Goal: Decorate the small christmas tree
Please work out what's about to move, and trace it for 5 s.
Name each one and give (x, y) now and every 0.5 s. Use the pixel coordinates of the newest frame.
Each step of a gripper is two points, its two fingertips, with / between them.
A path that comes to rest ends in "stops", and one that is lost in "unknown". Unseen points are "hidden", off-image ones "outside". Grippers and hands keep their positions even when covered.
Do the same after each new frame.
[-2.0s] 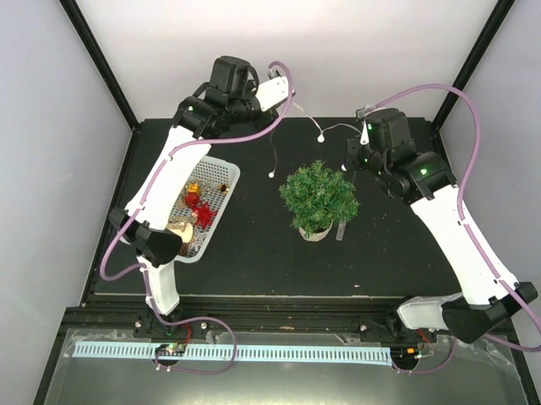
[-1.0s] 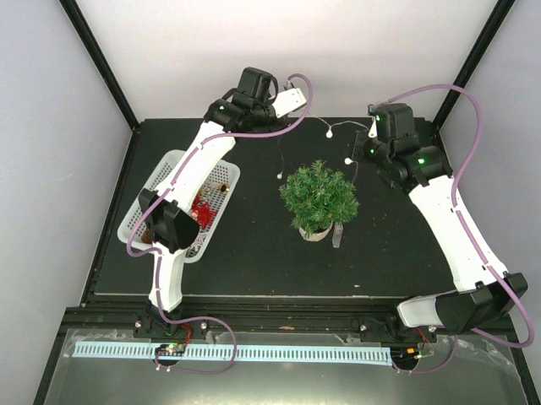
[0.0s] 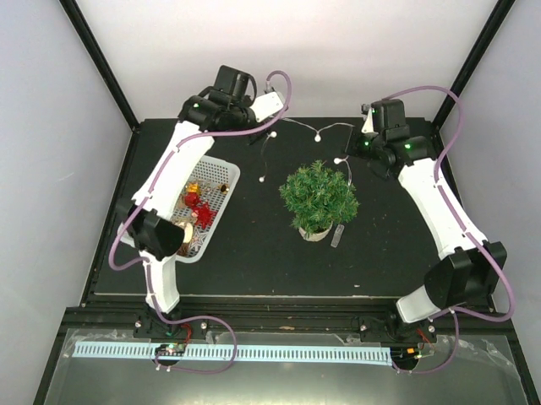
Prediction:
string of white ball lights: (314, 156) (307, 168) (299, 178) (293, 183) (283, 182) (285, 197) (294, 204) (307, 215) (312, 216) stops
left gripper: (265, 135)/(262, 138) (261, 148)/(259, 151) (256, 154)/(253, 157) (249, 154)/(246, 156) (235, 154)/(232, 157) (240, 184)/(238, 187) (263, 198)/(260, 200) (292, 210)/(290, 212) (307, 211)/(304, 213) (313, 212)/(310, 214) (315, 215)/(312, 217)
right gripper: (346, 149)/(346, 152) (333, 144)/(334, 147) (321, 139)/(323, 144) (320, 132)/(323, 138) (328, 126)/(331, 133) (340, 127)/(344, 136) (342, 148)/(346, 157) (348, 183)/(351, 194) (318, 246)/(321, 253) (306, 261)/(309, 269) (301, 257)/(304, 266)

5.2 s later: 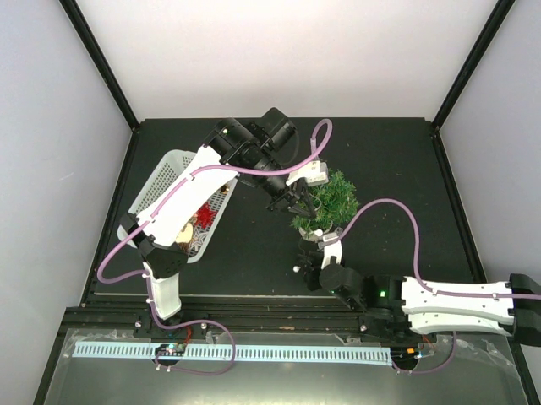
string of white ball lights: (314, 219) (317, 219) (323, 221) (337, 213) (339, 209) (340, 205) (340, 200) (337, 193) (333, 187) stops
left gripper: (315, 216)/(313, 219) (319, 218)/(314, 223) (311, 207)/(307, 211) (309, 208)/(305, 212) (306, 209)/(302, 213) (302, 211)/(299, 214) (299, 212)/(295, 215) (292, 208)/(289, 212) (286, 204)/(283, 207) (284, 195)/(280, 199) (289, 185)/(286, 188)
right gripper: (298, 256)/(302, 264) (322, 252)/(323, 257) (342, 253)/(343, 257) (376, 232)/(375, 237) (382, 217)/(380, 221) (384, 203)/(382, 207) (385, 188)/(385, 192) (377, 163)/(378, 167) (368, 141)/(370, 144) (360, 134)/(362, 138) (376, 147)/(375, 152)

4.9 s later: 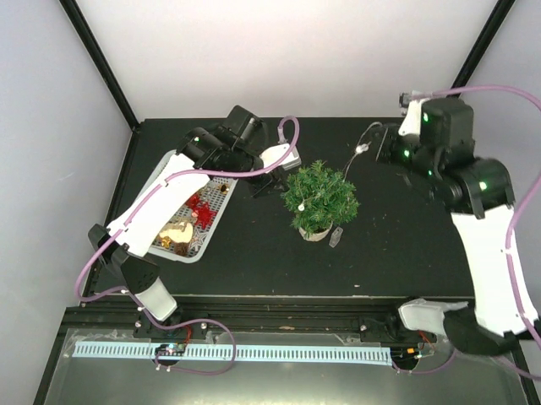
string of white ball lights: (333, 184) (329, 205) (329, 206) (329, 200) (326, 193) (322, 192) (320, 195) (320, 200) stops
left gripper: (287, 186)/(284, 190) (301, 176)/(298, 179) (302, 182)/(299, 185) (300, 192)/(296, 195) (298, 198)/(294, 201) (292, 186)/(288, 189) (280, 168)/(276, 171) (276, 164)/(273, 167) (276, 164)/(273, 166) (279, 178)/(276, 180) (245, 184)/(241, 186)
right gripper: (377, 141)/(376, 146) (370, 188)/(370, 193) (369, 186)/(369, 190) (365, 169)/(367, 172) (345, 142)/(348, 144) (331, 134)/(332, 138) (313, 146)/(314, 150) (301, 158)/(302, 162) (303, 162)/(306, 170) (326, 152)/(329, 162) (339, 172)/(341, 182)

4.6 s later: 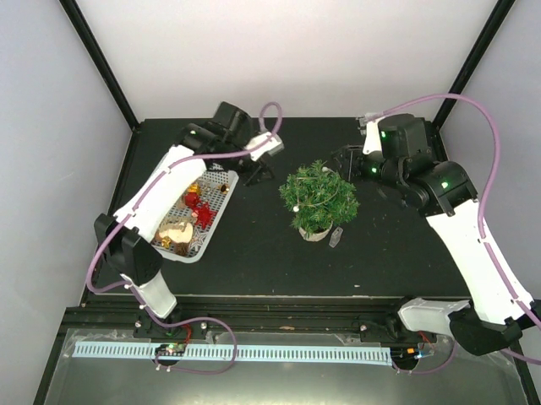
red star tree topper: (203, 214) (203, 214) (203, 214) (203, 214) (203, 214) (203, 212) (204, 210) (202, 199) (206, 182) (243, 166) (252, 178)
left gripper: (274, 176)/(270, 179) (234, 187)/(230, 189) (196, 197)/(192, 198) (196, 208)/(191, 211) (200, 210)/(196, 213) (202, 208)/(198, 211) (203, 207)/(200, 210) (200, 195)/(198, 198) (200, 175)/(199, 178) (235, 159)/(234, 162) (242, 171)/(242, 175)
right gripper: (331, 154)/(334, 164) (341, 179)/(343, 189) (350, 201)/(350, 211) (346, 200)/(347, 210) (348, 203)/(349, 213) (348, 204)/(349, 214) (347, 205)/(348, 215) (348, 203)/(349, 213) (344, 193)/(345, 203) (301, 152)/(304, 159) (268, 160)/(271, 167)

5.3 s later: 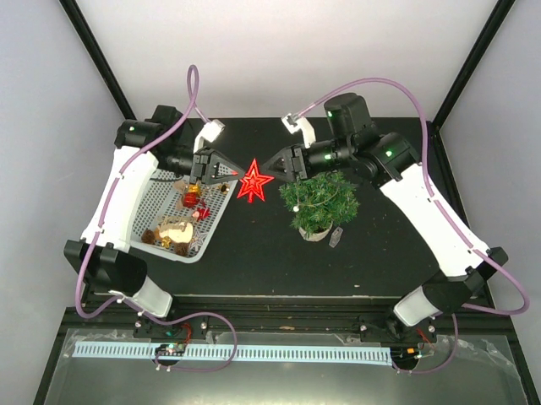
red star tree topper: (254, 181) (254, 184) (278, 170) (332, 153) (338, 155) (331, 157) (329, 160) (330, 158) (330, 159) (328, 162) (326, 163)
right gripper: (260, 166)/(265, 174) (255, 178)/(257, 181) (282, 165)/(283, 168) (334, 157)/(335, 161) (338, 160)/(339, 164) (332, 162)/(334, 165) (330, 164)/(332, 167) (330, 162)/(332, 166) (330, 163)/(332, 166) (328, 166)/(329, 170) (325, 167)/(327, 170)

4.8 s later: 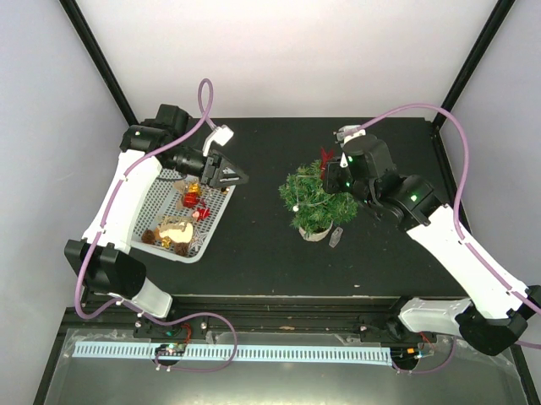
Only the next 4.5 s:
red gift box ornament: (192, 199) (192, 199) (192, 199) (192, 199) (191, 200) (190, 201) (190, 200) (199, 176) (256, 167) (288, 177)
left gripper: (249, 177)/(248, 181) (248, 177)/(247, 181) (247, 178)/(246, 182) (214, 180)/(210, 183) (194, 187)/(188, 190) (191, 196)/(184, 197) (190, 197)/(185, 199) (197, 173)/(194, 175) (254, 163)/(251, 166) (285, 172)/(283, 175)
right gripper: (325, 167)/(327, 170) (325, 167)/(327, 170) (320, 167)/(327, 172) (347, 178)/(351, 187) (362, 189)/(366, 200) (362, 195)/(366, 205) (358, 194)/(361, 205) (357, 193)/(361, 204) (358, 194)/(361, 205) (363, 198)/(366, 209)

